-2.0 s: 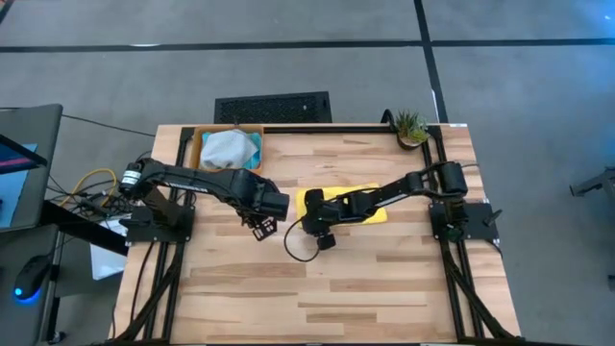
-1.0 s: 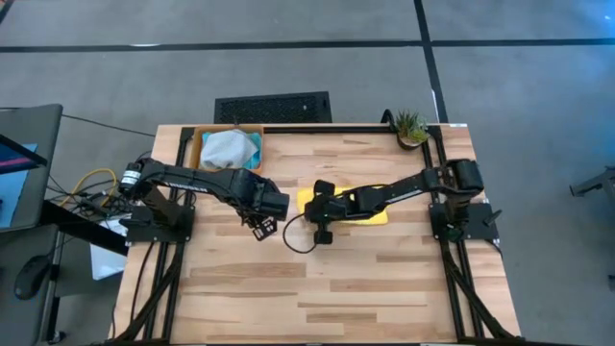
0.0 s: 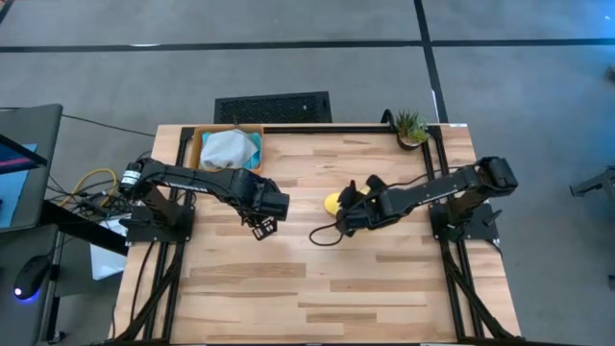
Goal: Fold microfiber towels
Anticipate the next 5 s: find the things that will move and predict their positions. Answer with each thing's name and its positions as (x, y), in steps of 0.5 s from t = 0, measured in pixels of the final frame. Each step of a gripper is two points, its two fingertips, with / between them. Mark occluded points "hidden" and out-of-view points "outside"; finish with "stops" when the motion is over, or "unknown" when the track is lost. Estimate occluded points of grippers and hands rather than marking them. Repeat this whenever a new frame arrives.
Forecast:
yellow microfiber towel: (362, 206) (377, 207) (388, 208) (399, 210) (403, 210) (403, 211) (404, 212) (404, 213) (404, 213) (401, 213) (376, 210)
robot's right gripper: (349, 198)/(349, 198) (380, 190)/(380, 190) (395, 189)/(395, 189) (413, 192)/(413, 192) (425, 199)/(425, 199) (419, 207)/(424, 201) (410, 211)/(420, 201) (397, 213)/(406, 205) (397, 216)/(407, 208) (397, 214)/(398, 213) (364, 213)/(364, 212)

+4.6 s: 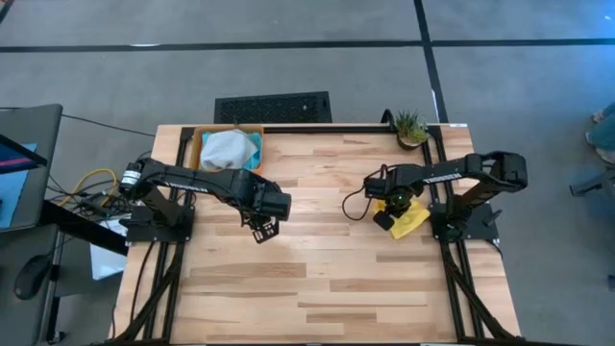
yellow microfiber towel: (401, 213) (370, 209) (344, 205) (344, 200) (344, 199) (343, 198) (341, 197) (339, 197) (333, 196) (325, 195) (288, 162)
robot's left gripper: (256, 209)/(259, 217) (255, 210)/(259, 218) (276, 208)/(281, 215) (311, 205)/(316, 211) (315, 194)/(320, 199) (325, 198)/(329, 203) (331, 196)/(333, 203) (334, 193)/(336, 200) (334, 197)/(335, 198) (323, 194)/(323, 194) (289, 147)/(289, 147)
robot's right gripper: (396, 214)/(396, 213) (357, 212)/(357, 212) (344, 204)/(344, 204) (344, 199)/(344, 199) (344, 199)/(344, 199) (343, 199)/(344, 199) (340, 197)/(340, 197) (340, 197)/(340, 196) (340, 195)/(341, 194) (343, 196)/(348, 188) (354, 189)/(360, 180)

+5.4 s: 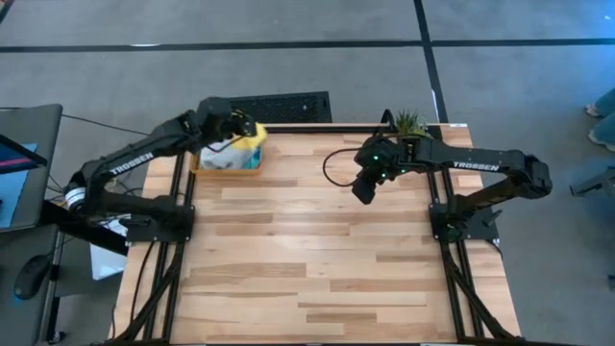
yellow microfiber towel: (247, 136) (242, 137) (238, 139) (236, 141) (235, 143) (233, 145) stops
robot's left gripper: (247, 120)/(247, 120) (235, 118)/(235, 118) (243, 135)/(243, 135) (224, 142)/(224, 142) (216, 146)/(223, 147) (205, 149)/(215, 151) (218, 147)/(219, 147) (233, 159)/(233, 159) (225, 169)/(225, 169) (230, 176)/(230, 176) (236, 181)/(236, 181)
robot's right gripper: (352, 185)/(358, 176) (351, 184)/(356, 175) (351, 183)/(356, 174) (348, 179)/(353, 171) (348, 179)/(353, 171) (352, 176)/(357, 167) (371, 156)/(371, 155) (388, 174)/(388, 173) (404, 179)/(404, 178) (397, 183)/(397, 182) (385, 192)/(385, 192)

